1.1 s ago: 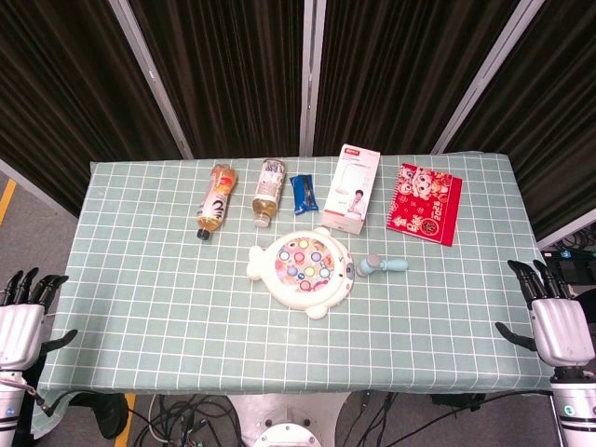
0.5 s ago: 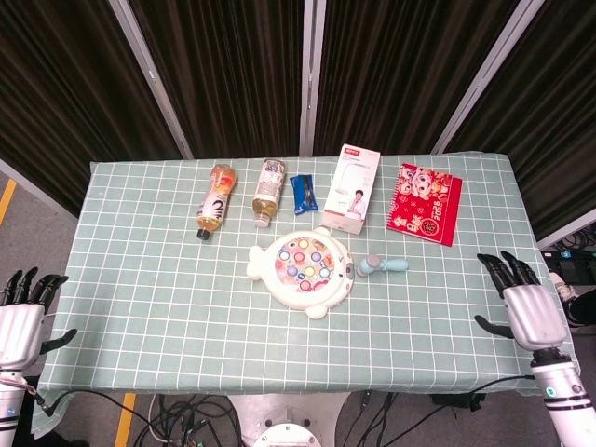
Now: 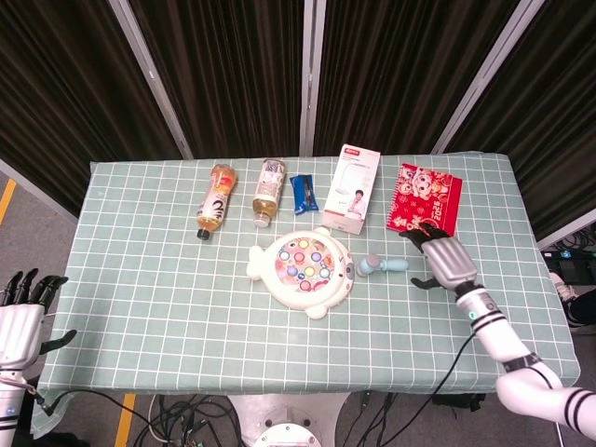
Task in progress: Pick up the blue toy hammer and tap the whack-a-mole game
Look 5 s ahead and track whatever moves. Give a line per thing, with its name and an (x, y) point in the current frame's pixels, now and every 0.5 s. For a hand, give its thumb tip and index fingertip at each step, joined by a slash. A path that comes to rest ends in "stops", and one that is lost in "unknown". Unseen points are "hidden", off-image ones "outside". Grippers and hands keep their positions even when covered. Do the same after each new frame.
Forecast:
blue toy hammer: (382, 265) (382, 265) (382, 265) (382, 265) (382, 265) (382, 264) (380, 263) (373, 261) (343, 266) (337, 264) (329, 263)
left robot hand: (76, 331)/(68, 278) (75, 333)/(68, 281) (75, 334)/(68, 283) (74, 335)/(68, 284) (75, 336)/(68, 285) (75, 337)/(69, 286) (74, 338)/(68, 288) stops
right robot hand: (412, 279)/(399, 234) (383, 274)/(374, 246) (378, 272)/(373, 253) (377, 271)/(373, 254) (376, 270)/(374, 255) (376, 268)/(375, 253) (375, 266)/(374, 251) (371, 264)/(367, 249) (341, 272)/(332, 254) (335, 270)/(326, 253) (327, 268)/(317, 251)

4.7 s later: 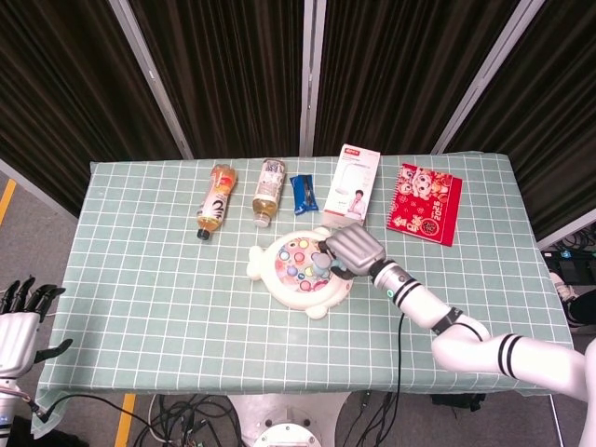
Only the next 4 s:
blue toy hammer: (334, 263) (326, 263) (338, 252) (334, 248) (340, 243) (382, 253) (391, 260) (390, 262) (388, 253)
right robot hand: (332, 268)/(322, 251) (323, 268)/(313, 251) (337, 258)/(328, 240) (333, 253)/(324, 235) (337, 248)/(329, 230) (378, 258)/(374, 240) (387, 267)/(381, 247) (389, 274)/(380, 247) (399, 277)/(387, 230)

